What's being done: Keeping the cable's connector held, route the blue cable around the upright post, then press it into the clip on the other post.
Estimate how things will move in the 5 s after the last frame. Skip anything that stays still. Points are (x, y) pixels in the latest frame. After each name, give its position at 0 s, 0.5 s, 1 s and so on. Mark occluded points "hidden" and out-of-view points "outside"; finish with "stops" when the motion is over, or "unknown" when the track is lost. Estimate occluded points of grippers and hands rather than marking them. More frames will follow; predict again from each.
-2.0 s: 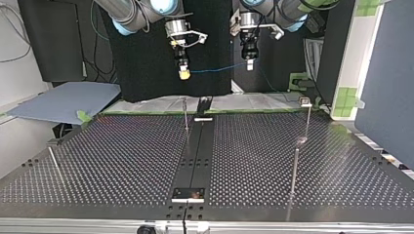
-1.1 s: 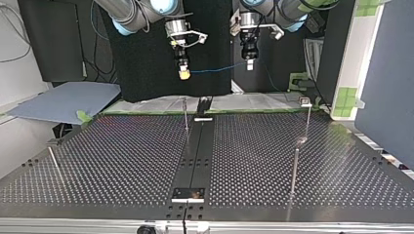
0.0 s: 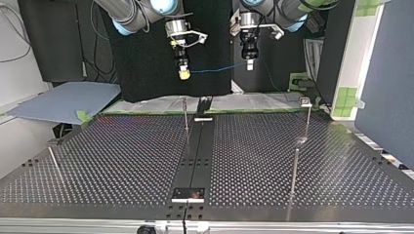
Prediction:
blue cable with connector: (245, 63) (245, 63) (245, 63) (245, 63) (245, 62) (245, 61) (244, 61) (244, 61) (244, 66) (245, 79) (249, 93)
robot's left gripper: (249, 68) (249, 68) (249, 68) (249, 68) (249, 67) (249, 64) (249, 64) (249, 64) (247, 65) (255, 78) (266, 96)
robot's right gripper: (185, 74) (185, 74) (185, 74) (185, 74) (185, 74) (189, 68) (189, 67) (189, 67) (183, 72) (188, 88) (189, 105)

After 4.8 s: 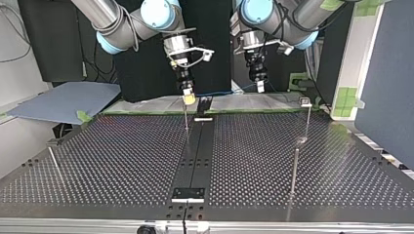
blue cable with connector: (246, 87) (254, 101) (268, 114) (282, 130) (285, 142) (287, 154) (289, 156) (287, 158) (286, 160) (283, 161) (278, 158)
robot's left gripper: (260, 90) (276, 105) (294, 120) (320, 139) (325, 162) (331, 166) (340, 170) (332, 176) (313, 173) (308, 173) (299, 168)
robot's right gripper: (190, 99) (190, 110) (194, 123) (198, 136) (199, 152) (206, 158) (210, 157) (213, 154) (213, 147) (217, 134) (216, 130)

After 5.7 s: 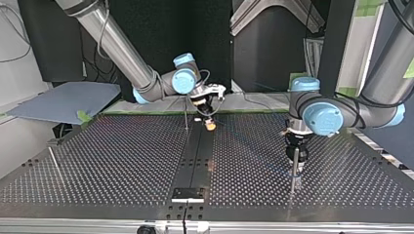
blue cable with connector: (272, 155) (267, 150) (264, 146) (261, 144) (258, 142) (254, 143) (252, 141) (251, 140) (250, 138) (251, 136) (252, 134)
robot's right gripper: (211, 123) (211, 110) (208, 103) (204, 92) (194, 87) (184, 83) (177, 77) (172, 73) (169, 76) (167, 80) (166, 80)

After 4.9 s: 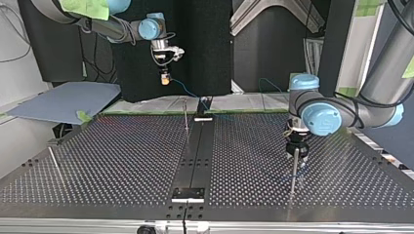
robot's left gripper: (296, 161) (297, 159) (299, 157) (303, 157) (306, 155) (303, 153) (304, 145) (305, 141) (310, 132) (328, 142) (325, 150)

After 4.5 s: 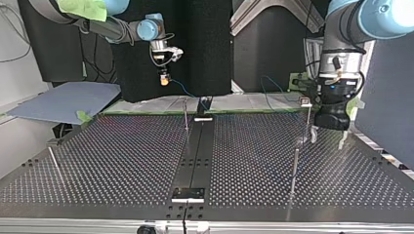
robot's left gripper: (328, 142) (325, 150) (327, 150) (314, 140) (313, 147) (317, 153) (311, 147) (311, 147) (305, 145) (274, 152) (247, 149)

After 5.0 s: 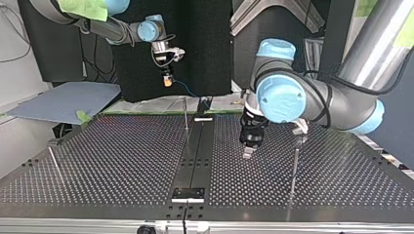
robot's left gripper: (247, 149) (246, 152) (253, 156) (257, 152) (255, 146) (255, 139) (256, 134) (250, 125) (240, 123) (240, 119) (230, 113)

